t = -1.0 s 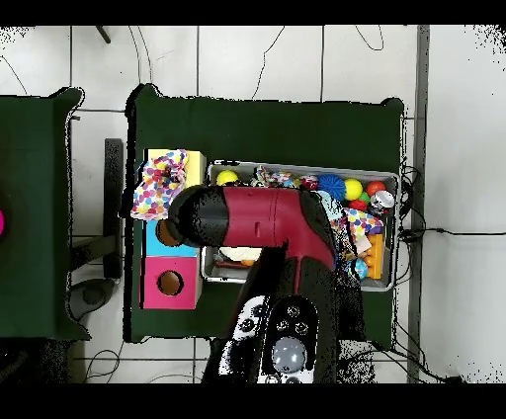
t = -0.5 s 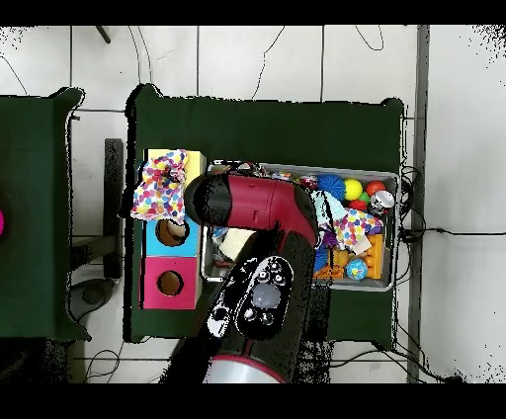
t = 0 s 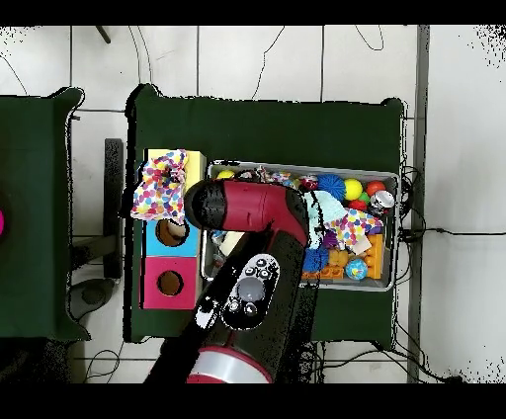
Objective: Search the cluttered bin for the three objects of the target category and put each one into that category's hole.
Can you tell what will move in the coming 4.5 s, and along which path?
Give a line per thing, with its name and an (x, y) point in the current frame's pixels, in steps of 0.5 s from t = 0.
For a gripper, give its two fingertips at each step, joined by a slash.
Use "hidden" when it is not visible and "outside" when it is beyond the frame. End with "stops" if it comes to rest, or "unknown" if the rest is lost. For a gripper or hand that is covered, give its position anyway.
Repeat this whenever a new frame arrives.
gripper: (262, 182)/(269, 197) (262, 200)/(268, 218) (259, 183)/(265, 202) (256, 178)/(263, 197) (263, 162)/(270, 180) (265, 158)/(273, 175) (263, 161)/(271, 176) (278, 159)/(286, 175) (290, 150)/(298, 165) (289, 138)/(301, 150)

